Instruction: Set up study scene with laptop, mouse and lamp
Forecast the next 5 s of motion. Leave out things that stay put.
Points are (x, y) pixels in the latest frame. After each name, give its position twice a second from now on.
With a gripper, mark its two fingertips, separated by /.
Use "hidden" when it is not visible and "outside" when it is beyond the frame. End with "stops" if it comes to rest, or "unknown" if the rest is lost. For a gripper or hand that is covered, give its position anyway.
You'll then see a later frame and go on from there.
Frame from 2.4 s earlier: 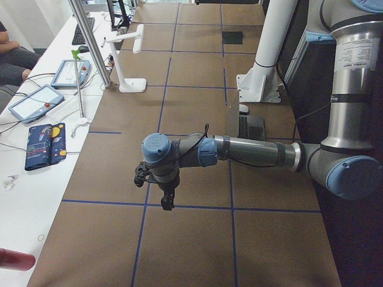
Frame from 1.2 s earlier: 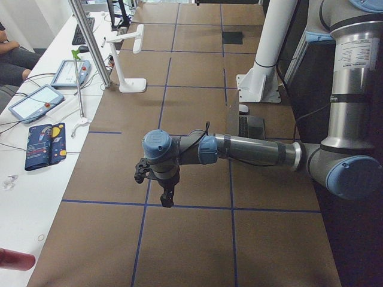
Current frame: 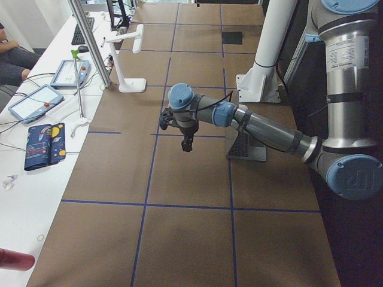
grey laptop: (244, 133) (244, 133) (244, 133) (244, 133) (244, 133) (244, 133) (244, 133) (238, 134) (232, 136) (222, 134) (202, 120)
robot's left gripper: (189, 152)/(195, 134) (219, 116)/(215, 101) (233, 101)/(221, 91) (241, 103)/(226, 96) (248, 110)/(232, 104) (250, 113)/(234, 108) (247, 114)/(237, 111) (242, 112)/(240, 112) (228, 107)/(227, 107) (210, 103)/(210, 102) (178, 92)/(178, 92)

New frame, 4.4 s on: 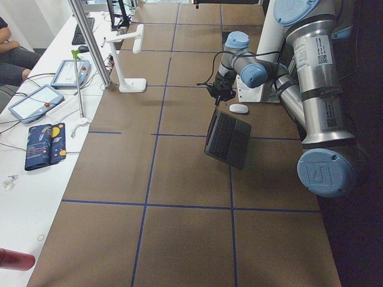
grey laptop: (227, 137) (207, 123) (187, 109) (173, 98) (170, 95) (167, 92) stops
robot's left gripper: (216, 104)/(215, 104) (186, 95)/(185, 95) (165, 79)/(165, 78) (163, 66)/(162, 66) (157, 57)/(156, 57) (156, 65)/(155, 65) (159, 65)/(155, 64) (167, 62)/(156, 55) (183, 68)/(171, 59) stops
robot's right gripper: (198, 9)/(195, 5) (197, 10)/(194, 6) (196, 11)/(193, 6) (196, 11)/(193, 6) (196, 11)/(193, 6) (196, 11)/(193, 7) (196, 11)/(193, 7) (194, 12)/(191, 8) (196, 20)/(195, 16) (211, 21)/(212, 18) (221, 26)/(221, 23)

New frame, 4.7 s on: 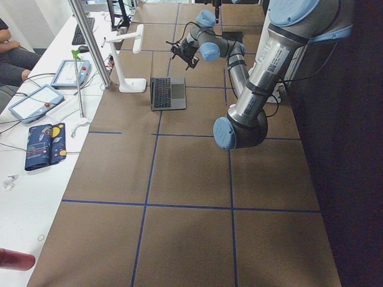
black mouse pad: (232, 38) (232, 38) (232, 38) (229, 40) (225, 44) (220, 47) (210, 52) (196, 57) (181, 62) (176, 64) (176, 62)
robot's right gripper: (217, 23)/(217, 20) (223, 30)/(223, 26) (225, 35)/(224, 31) (227, 35)/(226, 32) (226, 34)/(226, 34) (217, 39)/(217, 39) (201, 49)/(201, 49) (186, 56)/(186, 56) (172, 57)/(172, 57) stops

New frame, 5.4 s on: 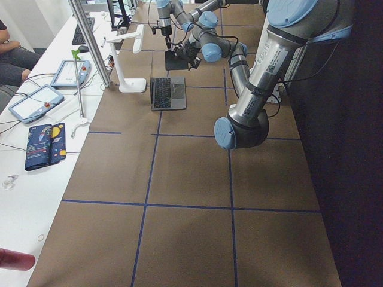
white computer mouse: (239, 109) (239, 109) (239, 109) (239, 109) (239, 109) (239, 109) (239, 109) (239, 109) (239, 109) (239, 108) (236, 101)
robot's left gripper: (188, 70)/(176, 60) (188, 69)/(176, 59) (190, 70)/(177, 60) (208, 83)/(198, 73) (231, 99)/(226, 89) (241, 106)/(240, 96) (242, 107)/(241, 97) (240, 108)/(241, 98) (239, 111)/(240, 101) (238, 112)/(238, 103) (236, 109)/(236, 102)
robot's right gripper: (170, 54)/(170, 54) (168, 54)/(168, 53) (160, 45)/(162, 42) (158, 30)/(162, 27) (161, 25)/(164, 22) stops

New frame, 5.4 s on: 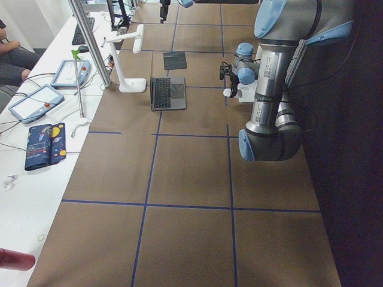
white computer mouse: (233, 93) (220, 78) (207, 67) (197, 61) (188, 58) (182, 59) (175, 60) (172, 61) stops
robot's left gripper: (231, 97)/(231, 90) (219, 80)/(220, 73) (203, 69)/(204, 63) (193, 63)/(195, 57) (187, 61)/(188, 55) (177, 61)/(178, 55) (173, 61)/(174, 55) (174, 61)/(174, 52) (169, 56)/(170, 46) (168, 57)/(168, 47) (175, 74)/(177, 62)
robot's right gripper: (162, 24)/(165, 21) (163, 24)/(165, 21) (163, 24)/(166, 22) (164, 24)/(167, 22) (165, 24)/(167, 21) (167, 25)/(169, 23) (168, 28)/(170, 25) (168, 30)/(171, 27) (168, 29)/(170, 26) (168, 21)/(170, 18) (173, 12)/(174, 8)

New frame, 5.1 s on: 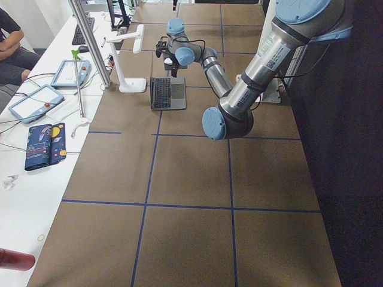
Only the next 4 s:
robot's left gripper: (175, 77)/(177, 65) (172, 110)/(179, 96) (160, 156)/(172, 141) (164, 194)/(174, 175) (187, 211)/(192, 190) (189, 213)/(192, 192) (187, 214)/(190, 193) (186, 211)/(190, 190) (186, 211)/(190, 190)
robot's right gripper: (174, 11)/(175, 7) (180, 3)/outside (183, 3)/outside (189, 3)/outside (195, 4)/outside stops

